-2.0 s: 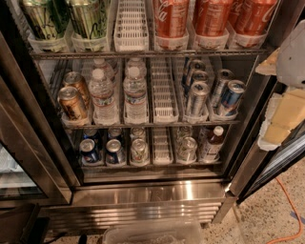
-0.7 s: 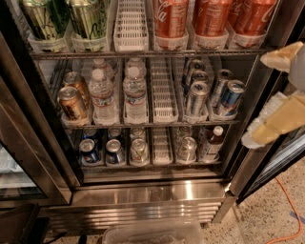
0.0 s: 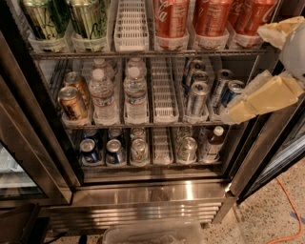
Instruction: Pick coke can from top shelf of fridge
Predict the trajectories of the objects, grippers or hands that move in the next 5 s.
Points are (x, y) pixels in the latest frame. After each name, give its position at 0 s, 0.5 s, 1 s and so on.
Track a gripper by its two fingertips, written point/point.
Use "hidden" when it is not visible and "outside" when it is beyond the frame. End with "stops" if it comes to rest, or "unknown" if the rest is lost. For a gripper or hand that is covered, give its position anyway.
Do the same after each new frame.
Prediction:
robot gripper with yellow fingers: (224, 118)/(260, 30) (216, 115)/(260, 30) (209, 112)/(261, 30) (197, 96)/(267, 24) (196, 79)/(277, 15) (192, 67)/(277, 13) (183, 63)/(264, 18) (182, 61)/(265, 17) (182, 59)/(265, 17) (182, 57)/(265, 18) (186, 53)/(263, 18)

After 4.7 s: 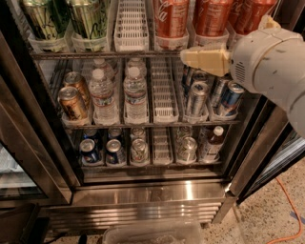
robot gripper with yellow fingers: (183, 56)/(264, 18) (187, 52)/(262, 18) (189, 46)/(259, 16) (190, 40)/(255, 13) (189, 35)/(247, 11) (189, 29)/(239, 10) (191, 24)/(237, 7) (193, 19)/(237, 5) (193, 17)/(235, 4) (194, 17)/(234, 5) (194, 17)/(232, 6)

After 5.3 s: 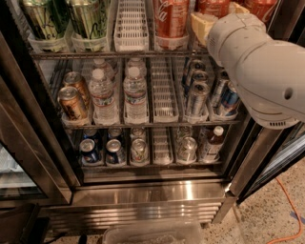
red Coca-Cola can: (211, 20) (212, 11) (217, 5) (224, 7) (235, 15) (235, 32) (235, 38) (230, 28) (225, 29) (219, 32) (207, 49)
robot gripper with yellow fingers: (193, 17)/(231, 5) (194, 8)/(232, 1) (198, 1)/(237, 0) (204, 3)/(244, 0) (215, 12)/(255, 2) (213, 33)/(253, 23) (213, 40)/(252, 30) (205, 30)/(248, 20) (196, 31)/(244, 20) (187, 33)/(237, 21) (179, 52)/(225, 38)

